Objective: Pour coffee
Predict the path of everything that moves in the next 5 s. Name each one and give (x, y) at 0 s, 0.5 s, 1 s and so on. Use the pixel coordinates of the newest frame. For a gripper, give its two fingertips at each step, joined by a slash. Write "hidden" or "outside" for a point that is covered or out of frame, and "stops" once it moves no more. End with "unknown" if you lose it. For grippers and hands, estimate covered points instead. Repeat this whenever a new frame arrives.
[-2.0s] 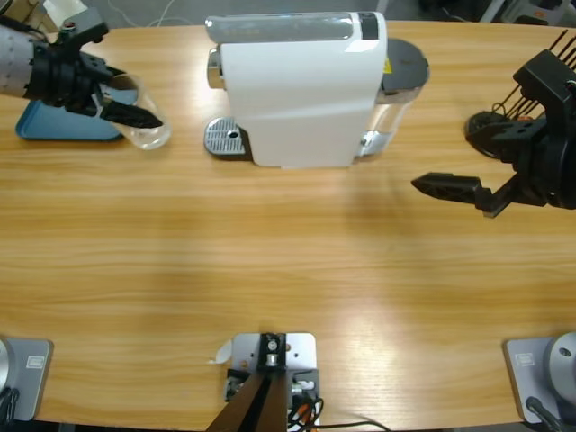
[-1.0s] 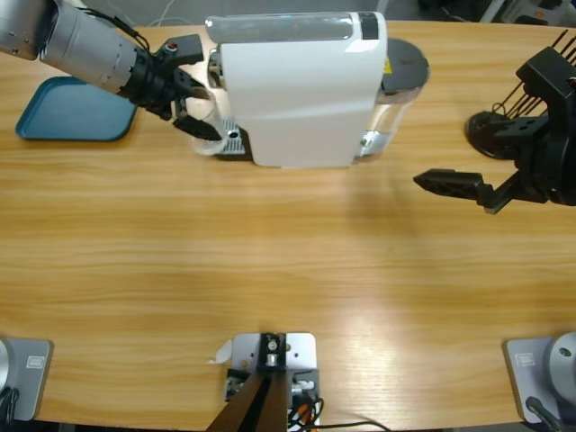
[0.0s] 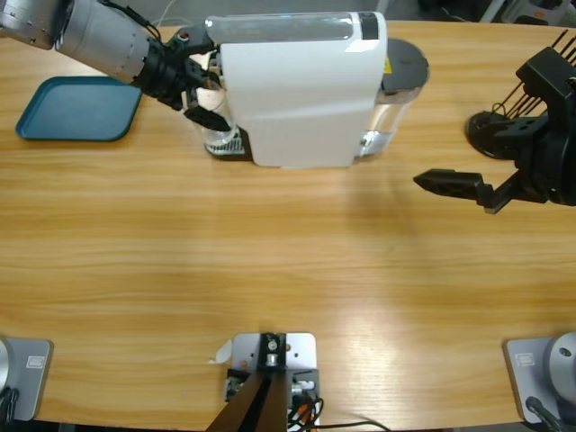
robot's left gripper: (217, 100)/(217, 100) (219, 91)/(222, 112) (219, 85)/(226, 120) (219, 85)/(226, 121) (216, 81)/(225, 121) (213, 84)/(222, 122) (193, 78)/(204, 117) (164, 76)/(175, 104) (154, 120)/(162, 139) (173, 107)/(183, 125) (176, 91)/(197, 126)

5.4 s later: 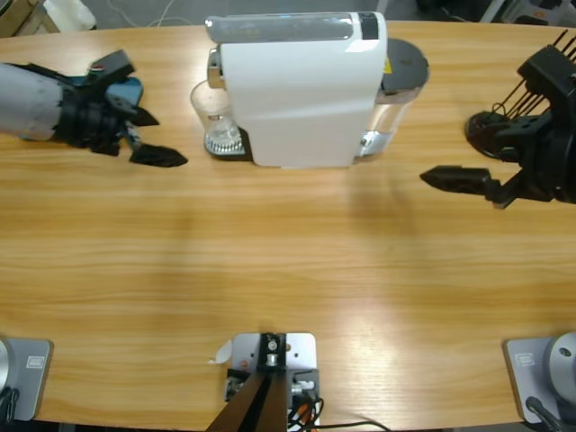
robot's left gripper: (147, 116)/(172, 155) (95, 149)/(132, 187) (94, 166)/(132, 204) (99, 158)/(137, 198) stops
robot's right gripper: (449, 174)/(486, 144) outside outside outside outside outside outside (375, 0)/(375, 0) (382, 3)/(382, 3) (381, 4)/(381, 4) outside

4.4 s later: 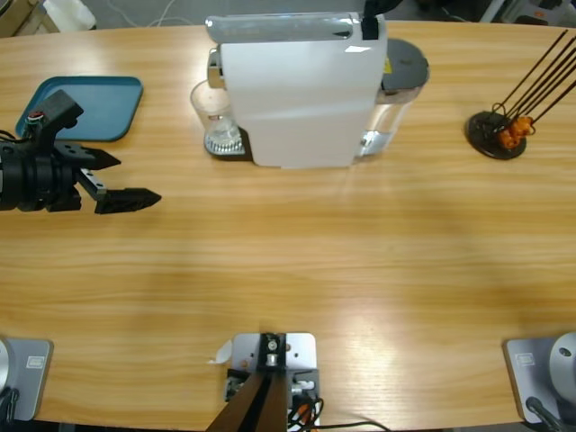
robot's right gripper: (381, 4)/(381, 4) outside (475, 154)/(523, 102) (464, 170)/(514, 121) (462, 194)/(511, 145) (460, 198)/(509, 149) (466, 199)/(514, 150) (471, 197)/(521, 149) (471, 197)/(521, 148) (472, 196)/(523, 147) (476, 193)/(528, 145)

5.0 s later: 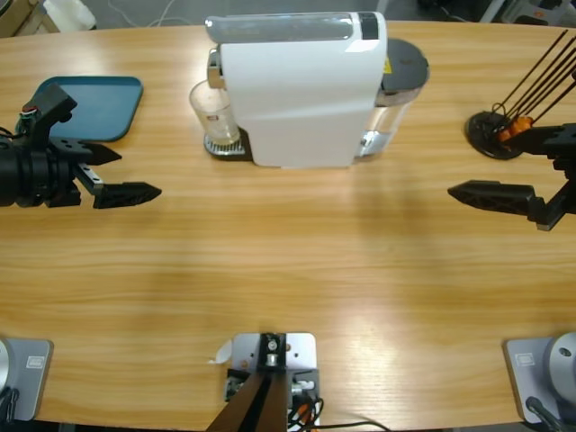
clear glass cup: (216, 113) (216, 113) (216, 113) (216, 113) (216, 113) (216, 113) (216, 113) (215, 109) (215, 109) (216, 110) (201, 110)
robot's left gripper: (101, 153)/(138, 191) (101, 153)/(138, 191) (98, 150)/(136, 188) (99, 143)/(137, 182) (116, 133)/(152, 175) (122, 118)/(156, 162) (141, 89)/(172, 132) (184, 74)/(208, 112) (198, 75)/(218, 114) (213, 85)/(220, 100) (213, 91)/(218, 101)

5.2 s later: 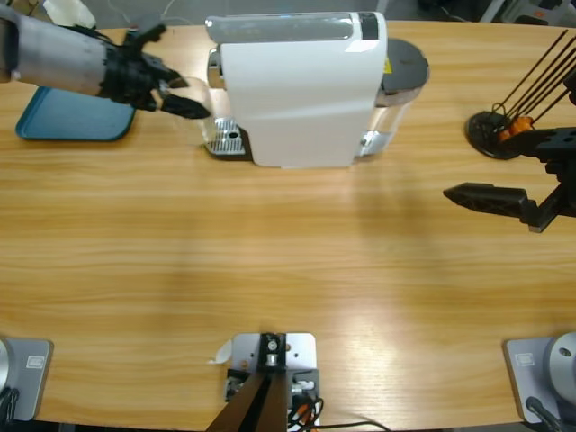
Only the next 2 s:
clear glass cup: (191, 110) (95, 86) (74, 92) (81, 94) (82, 94)
robot's left gripper: (187, 87)/(193, 97) (81, 54)/(91, 60) (37, 69)/(69, 75) (51, 75)/(90, 80) outside/(14, 87)

